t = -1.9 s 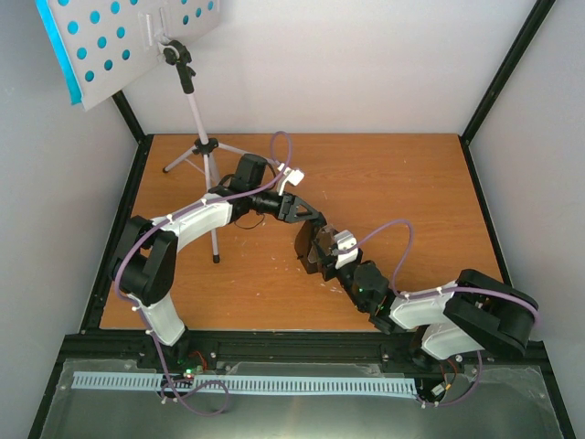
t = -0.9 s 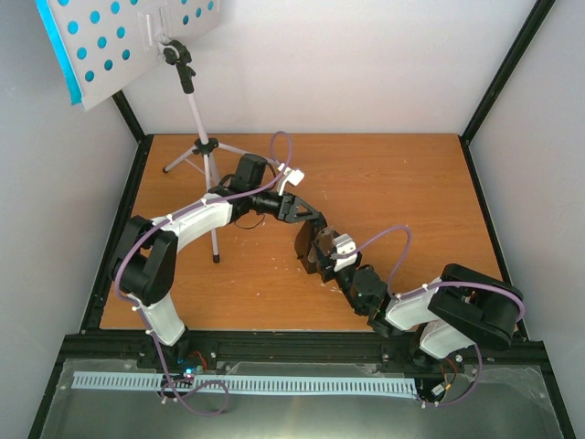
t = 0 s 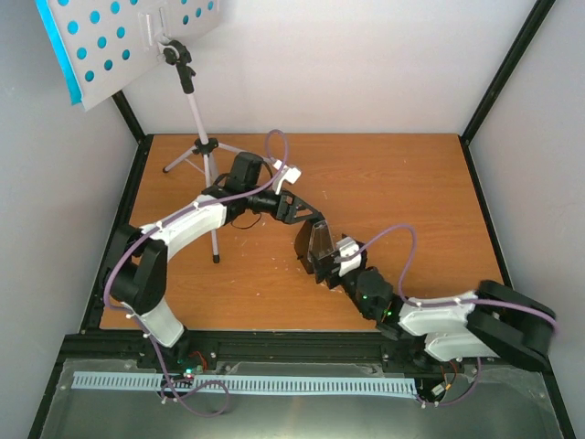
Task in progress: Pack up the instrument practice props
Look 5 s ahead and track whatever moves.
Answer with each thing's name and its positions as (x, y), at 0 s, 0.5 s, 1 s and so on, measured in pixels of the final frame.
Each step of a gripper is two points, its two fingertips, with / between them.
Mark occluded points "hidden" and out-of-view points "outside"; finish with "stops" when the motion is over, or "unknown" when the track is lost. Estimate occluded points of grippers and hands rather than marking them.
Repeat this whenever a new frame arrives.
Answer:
black pyramid metronome: (314, 246) (314, 246) (315, 247) (315, 247) (317, 251) (322, 261) (327, 266) (325, 267) (306, 265) (303, 265) (305, 258)
clear plastic metronome cover: (321, 241) (321, 241) (322, 242) (322, 242) (326, 246) (334, 255) (340, 260) (337, 261) (317, 256) (314, 254) (315, 245)
robot's left gripper: (307, 207)/(317, 215) (308, 200)/(323, 220) (317, 217)/(329, 236) (318, 218)/(328, 232) (310, 222)/(329, 241) (316, 255)/(332, 272) (305, 252)/(320, 269) (293, 235)/(303, 255) (287, 232)/(297, 257) (295, 243)/(307, 269) (297, 246)/(307, 264)
robot's right gripper: (310, 252)/(341, 235) (342, 233)/(378, 223) (358, 234)/(393, 227) (358, 234)/(394, 229) (355, 241)/(388, 235) (352, 254)/(382, 252) (356, 266)/(381, 270) (348, 265)/(371, 270) (316, 244)/(336, 243) (329, 237)/(355, 235) (334, 254)/(357, 247)

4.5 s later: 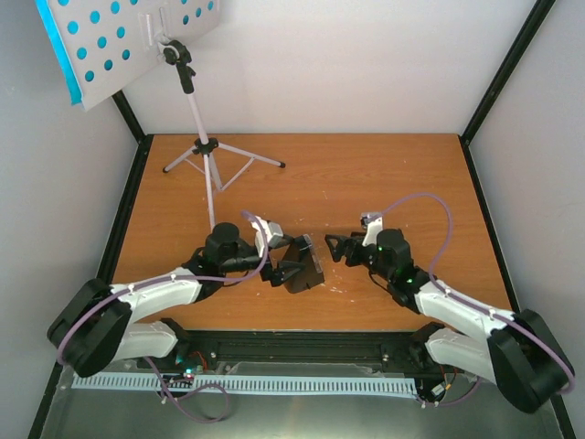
black pyramid metronome: (303, 265) (305, 259) (307, 252) (308, 247) (305, 244) (304, 243) (307, 260) (308, 271) (308, 273) (318, 261) (348, 225)
clear plastic metronome cover: (314, 255) (315, 246) (316, 237) (315, 230) (312, 227) (311, 226) (318, 248) (321, 261) (321, 264) (330, 254) (355, 220)
robot's left gripper: (294, 240)/(305, 267) (297, 246)/(307, 265) (296, 239)/(310, 248) (294, 234)/(310, 238) (293, 232)/(310, 236) (292, 230)/(309, 234) (298, 240)/(310, 255) (304, 251)/(312, 275) (289, 249)/(298, 275) (253, 222)/(267, 237) (213, 212)/(231, 208)
robot's right gripper: (326, 236)/(351, 234) (334, 252)/(357, 246) (326, 271)/(348, 260) (308, 279)/(334, 267) (301, 274)/(322, 264) (306, 270)/(317, 265) (321, 247)/(347, 232) (308, 251)/(319, 229) (302, 265)/(306, 241) (300, 255)/(309, 238) (337, 204)/(358, 199)

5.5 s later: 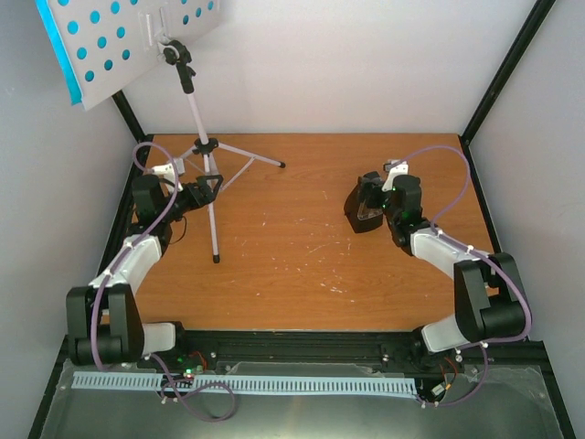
white tripod music stand: (160, 96) (160, 96) (155, 99) (168, 112) (231, 121) (245, 123) (245, 123) (260, 126) (290, 135) (308, 142) (302, 136)
blue sheet music page: (90, 37) (89, 37) (84, 43) (99, 58) (195, 74) (217, 78) (217, 78) (248, 79) (310, 88) (350, 94) (348, 87)
blue sheet music page: (187, 13) (187, 13) (180, 15) (175, 26) (209, 42) (217, 46) (217, 46) (226, 49) (239, 58) (247, 65) (239, 62)
robot's left gripper: (201, 185)/(221, 177) (207, 175)/(217, 172) (210, 176)/(213, 176) (233, 195)/(237, 194) (276, 200)/(293, 196) (223, 190)/(248, 185) (188, 188)/(215, 185) (207, 191)/(228, 199) (255, 212)/(260, 226) (279, 233)/(279, 239) (282, 233)/(282, 235)
robot's right gripper: (360, 178)/(387, 180) (368, 170)/(400, 171) (372, 170)/(405, 171) (364, 179)/(395, 178) (364, 184)/(393, 182) (297, 167)/(323, 155) (241, 142)/(257, 131) (254, 149)/(257, 144) (283, 177)/(284, 171) (282, 186)/(282, 180) (283, 189)/(283, 178)

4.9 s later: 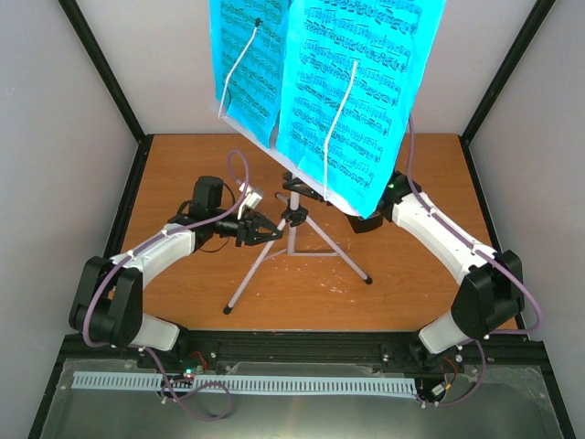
white tripod music stand: (312, 141) (277, 122) (252, 108) (274, 99) stops
blue sheet music page: (357, 91) (321, 75) (298, 61) (332, 52) stops
blue sheet music page: (250, 64) (212, 56) (183, 53) (208, 55) stops
robot's left gripper: (282, 233)/(282, 235) (270, 229)/(272, 231) (254, 204)/(257, 206) (284, 195)/(288, 196) (253, 187)/(276, 193) (238, 170)/(256, 183) (276, 122)/(288, 134) (314, 85)/(326, 100) (324, 71)/(335, 86) (328, 71)/(339, 86) (329, 70)/(339, 87)
robot's right gripper: (283, 186)/(283, 180) (292, 200)/(299, 171) (310, 196)/(331, 168) (335, 193)/(365, 174) (350, 200)/(382, 193) (399, 184)/(422, 193) (407, 125)/(418, 125) (396, 94)/(400, 89) (387, 94)/(390, 89) (387, 96)/(395, 92) (387, 98)/(395, 93)

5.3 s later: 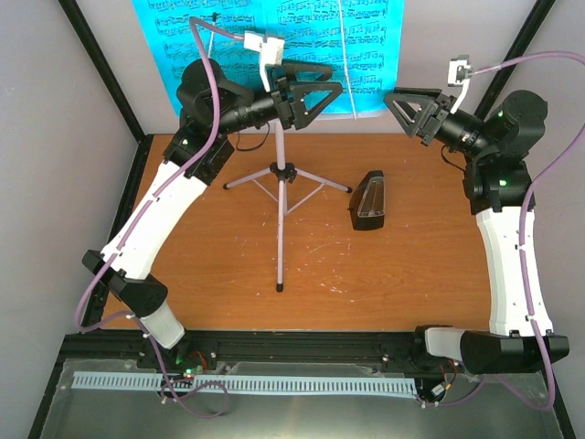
blue sheet music page: (335, 51) (335, 51) (335, 51) (335, 51) (336, 51) (336, 52) (344, 52) (405, 50) (466, 61) (477, 107) (430, 192)
robot's left gripper: (331, 71)/(340, 87) (333, 69)/(343, 85) (334, 68)/(343, 85) (341, 70)/(347, 84) (347, 69)/(352, 80) (352, 68)/(355, 73) (353, 69)/(354, 70) (353, 68)/(353, 69) (350, 64)/(354, 72) (342, 75)/(347, 91) (328, 128)/(329, 154)
robot's right gripper: (386, 97)/(393, 92) (387, 92)/(395, 87) (389, 87)/(395, 83) (383, 82)/(387, 78) (384, 81)/(387, 78) (376, 71)/(378, 69) (381, 59)/(381, 59) (440, 65)/(440, 65) (483, 104)/(484, 104) (467, 165)/(467, 165) (423, 232)/(423, 232)

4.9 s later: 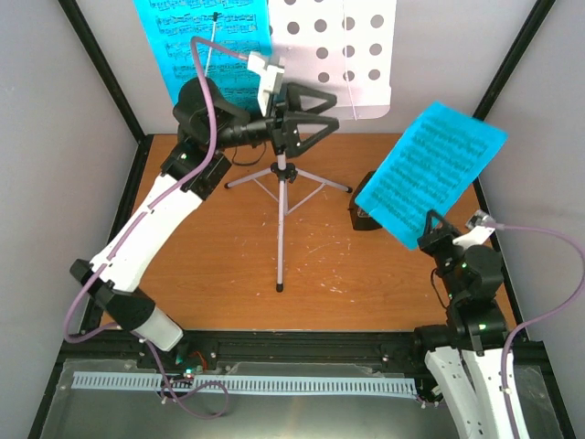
white tripod music stand: (276, 99) (276, 99) (276, 99) (276, 99) (276, 99) (276, 97) (287, 89) (304, 91) stops
blue sheet music page: (431, 174) (429, 238) (422, 247) (428, 245) stops
blue sheet music page: (210, 55) (210, 55) (210, 55) (210, 55) (210, 55) (210, 54) (233, 51) (254, 53) stops
robot's left gripper: (336, 100)/(338, 123) (311, 189)/(310, 213) (283, 227)/(297, 236) (274, 220)/(288, 222) (278, 210)/(288, 210) (285, 205)/(289, 206) (303, 195)/(306, 195) (306, 194)/(325, 194) (248, 183)/(264, 186) (221, 138)/(233, 155) (220, 127)/(231, 149)
robot's right gripper: (432, 211)/(432, 211) (424, 249)/(424, 249) (416, 254)/(420, 263) (433, 237)/(447, 260) (431, 231)/(448, 253) (427, 224)/(445, 246) (416, 212)/(440, 230) (407, 200)/(437, 210) (359, 177)/(379, 173) (327, 102)/(340, 93) (314, 72)/(321, 70)

